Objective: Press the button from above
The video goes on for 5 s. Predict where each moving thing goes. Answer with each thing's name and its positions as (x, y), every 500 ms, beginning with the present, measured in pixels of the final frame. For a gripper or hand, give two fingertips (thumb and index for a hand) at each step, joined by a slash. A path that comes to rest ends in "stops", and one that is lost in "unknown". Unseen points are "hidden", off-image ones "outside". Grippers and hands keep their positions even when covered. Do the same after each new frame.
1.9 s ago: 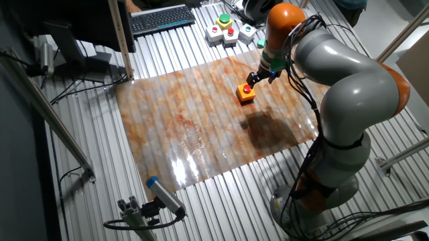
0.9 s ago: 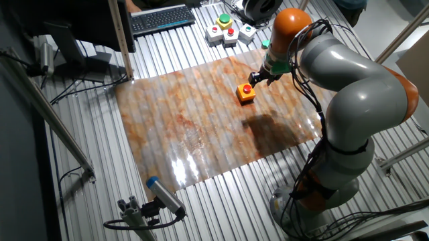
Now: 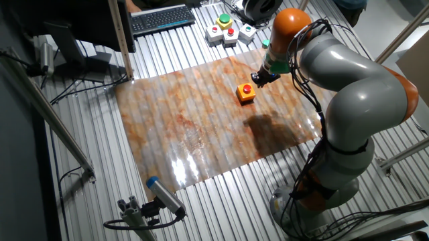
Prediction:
gripper: (258, 86)/(259, 86) (258, 86)/(258, 86) (258, 83)/(258, 83) (257, 79)/(257, 79) (256, 76)/(256, 76) (255, 75)/(255, 75) (253, 76)/(253, 76) (252, 76)/(252, 76) (251, 77)/(251, 77) stops

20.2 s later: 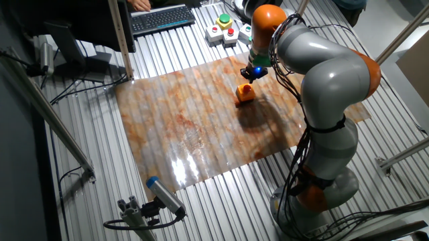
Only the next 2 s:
human hand: (149, 5)/(149, 10) (149, 5)/(149, 10) (153, 5)/(152, 9) (169, 4)/(167, 8) (180, 5)/(180, 11)

